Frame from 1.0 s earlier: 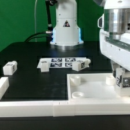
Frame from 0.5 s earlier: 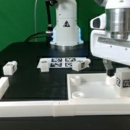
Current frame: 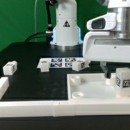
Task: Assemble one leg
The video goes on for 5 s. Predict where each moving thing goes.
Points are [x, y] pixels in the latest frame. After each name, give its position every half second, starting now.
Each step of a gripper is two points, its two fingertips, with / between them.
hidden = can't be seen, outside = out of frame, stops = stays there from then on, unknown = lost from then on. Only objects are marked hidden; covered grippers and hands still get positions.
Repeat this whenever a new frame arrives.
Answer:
gripper: [111, 78]/outside [111, 80]/outside [117, 80]/[129, 80] [118, 79]/[128, 81] [123, 78]/[127, 82] [119, 76]/outside [113, 77]/outside [110, 80]/outside [115, 80]/[129, 79] [118, 79]/outside [118, 78]/[129, 81]

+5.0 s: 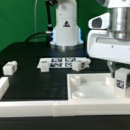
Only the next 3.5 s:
white table leg with markers: [123, 83] [124, 83] [124, 83] [124, 83] [124, 83] [122, 83] [119, 82] [109, 81]
white square tabletop: [98, 89] [98, 89] [98, 89] [98, 89] [98, 89] [96, 89] [95, 87] [89, 84]
gripper: [118, 78]/[129, 81] [121, 78]/[127, 82] [118, 75]/outside [113, 77]/outside [110, 79]/outside [117, 79]/[129, 79] [116, 78]/[128, 79] [104, 75]/[115, 79]

